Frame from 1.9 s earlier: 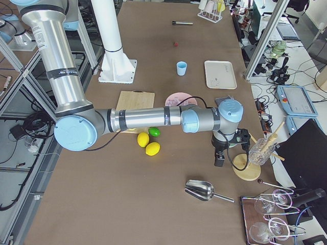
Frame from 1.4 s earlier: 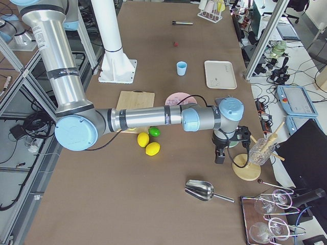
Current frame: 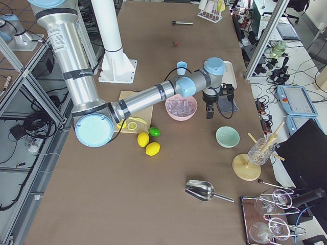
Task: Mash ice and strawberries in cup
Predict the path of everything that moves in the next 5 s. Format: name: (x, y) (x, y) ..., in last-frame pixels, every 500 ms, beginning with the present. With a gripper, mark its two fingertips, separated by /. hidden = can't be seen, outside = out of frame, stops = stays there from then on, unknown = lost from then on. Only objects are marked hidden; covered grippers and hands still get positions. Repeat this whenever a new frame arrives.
robot's right gripper: (207, 105)/(208, 118) (192, 97)/(194, 108) (183, 99)/(185, 109) (177, 104)/(180, 112) (177, 106)/(180, 111) (177, 108)/(180, 113) (178, 111)/(180, 113) (183, 103)/(185, 105) (186, 73)/(186, 76) (183, 60)/(183, 63) (182, 60)/(182, 63)

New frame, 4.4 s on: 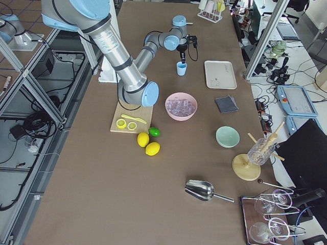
robot's right gripper: (183, 61)/(184, 64) (182, 60)/(182, 63) (181, 64)/(182, 71) (183, 78)/(184, 88) (180, 98)/(183, 106) (176, 104)/(181, 111) (175, 107)/(179, 111) (174, 109)/(177, 112) (173, 109)/(176, 112) (173, 110)/(175, 112) (180, 97)/(182, 99)

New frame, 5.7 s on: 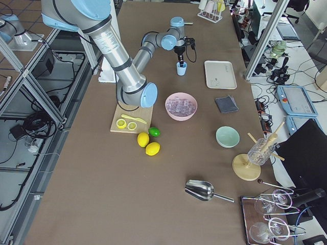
robot's right gripper: (181, 64)/(182, 67) (178, 61)/(179, 63) (181, 59)/(181, 64) (183, 66)/(184, 74) (184, 80)/(183, 89) (184, 94)/(184, 102) (184, 100)/(191, 106) (180, 99)/(188, 106) (179, 101)/(187, 108) (178, 101)/(187, 108) (176, 103)/(186, 110)

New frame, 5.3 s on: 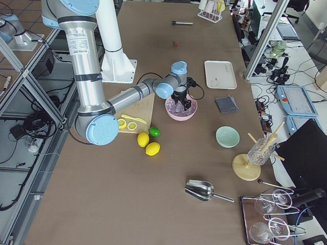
clear ice cube: (183, 108) (183, 108) (182, 108) (182, 108) (183, 108) (184, 106) (186, 100) (187, 91) (185, 80) (183, 68) (182, 62)
robot's right gripper: (177, 104)/(185, 109) (179, 105)/(182, 107) (179, 105)/(182, 107) (180, 106)/(183, 108) (180, 105)/(184, 108) (182, 106)/(184, 108) (184, 103)/(187, 105) (186, 81)/(187, 83) (182, 61)/(183, 63) stops

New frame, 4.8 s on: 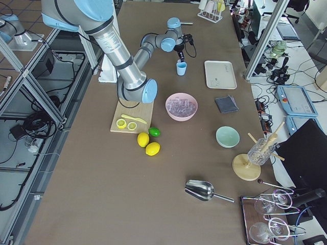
robot's left gripper: outside outside outside (199, 12)/(199, 16) (200, 22)/(200, 27) (197, 26)/(195, 30) (192, 29)/(191, 34) (186, 33)/(185, 37) (181, 40)/(180, 45) (179, 42)/(177, 47) (177, 41)/(175, 45)
robot's right gripper: (181, 60)/(182, 62) (183, 57)/(185, 62) (195, 65)/(196, 75) (209, 96)/(211, 109) (203, 124)/(204, 140) (183, 142)/(182, 160) (175, 152)/(172, 170) (173, 158)/(171, 176) (167, 162)/(166, 181) (166, 163)/(165, 181) (164, 163)/(163, 182)

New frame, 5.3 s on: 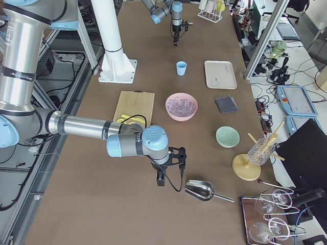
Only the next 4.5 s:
robot's left gripper: (176, 41)/(175, 45) (175, 43)/(174, 45) (178, 44)/(177, 46) (178, 50)/(179, 52) (179, 58)/(179, 60) (180, 60)/(181, 63) (180, 52)/(182, 58) (186, 33)/(186, 38) (189, 17)/(189, 22) (186, 17)/(185, 22)

